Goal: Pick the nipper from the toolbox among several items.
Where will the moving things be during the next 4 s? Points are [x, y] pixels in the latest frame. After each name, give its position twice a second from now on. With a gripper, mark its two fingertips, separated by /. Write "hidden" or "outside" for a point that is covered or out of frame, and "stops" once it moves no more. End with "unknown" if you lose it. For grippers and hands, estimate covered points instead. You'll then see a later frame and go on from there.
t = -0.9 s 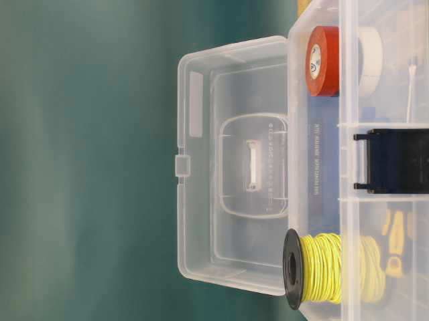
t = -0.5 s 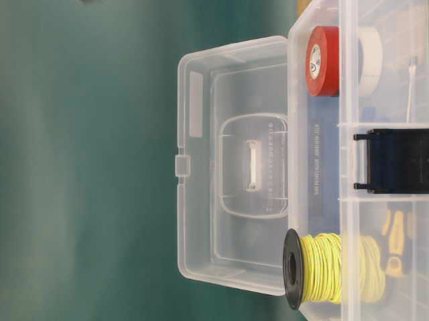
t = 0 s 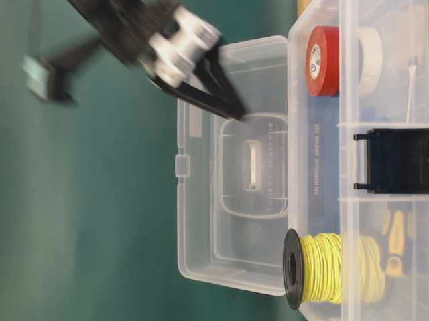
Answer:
blue-handled nipper pliers: [373, 163] [373, 163] [373, 163] [319, 157] [227, 146] hidden hidden hidden hidden
black robot gripper: [242, 121]/[249, 114] [328, 146]/[336, 140] [364, 157]/[371, 151] [311, 147]/[316, 142] [217, 129]/[221, 125] outside outside outside outside

